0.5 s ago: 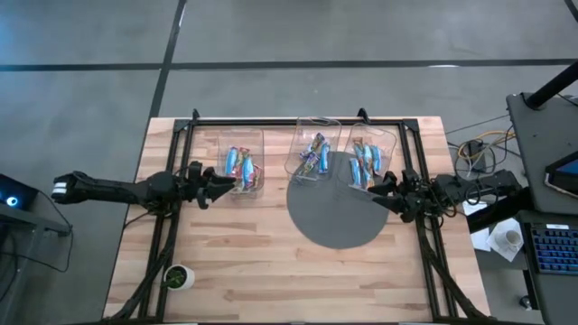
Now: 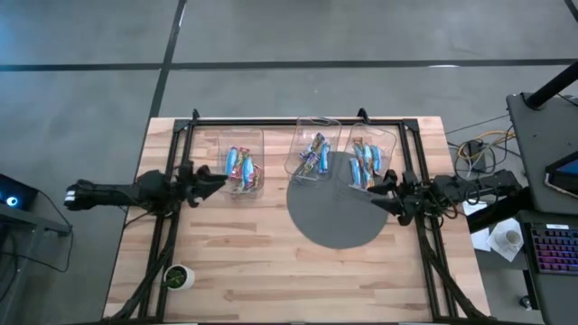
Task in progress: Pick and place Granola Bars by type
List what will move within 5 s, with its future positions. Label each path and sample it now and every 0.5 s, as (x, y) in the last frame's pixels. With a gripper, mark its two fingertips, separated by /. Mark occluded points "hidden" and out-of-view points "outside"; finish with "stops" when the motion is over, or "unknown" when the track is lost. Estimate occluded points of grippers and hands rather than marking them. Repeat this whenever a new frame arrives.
robot's right gripper: (371, 200)/(367, 191) (370, 202)/(367, 190) (370, 202)/(367, 190) (370, 202)/(367, 190) (370, 202)/(367, 190) (370, 202)/(367, 190) (370, 202)/(367, 190) (370, 202)/(367, 190) (376, 216)/(370, 203) (379, 221)/(372, 208) (379, 221)/(372, 208)

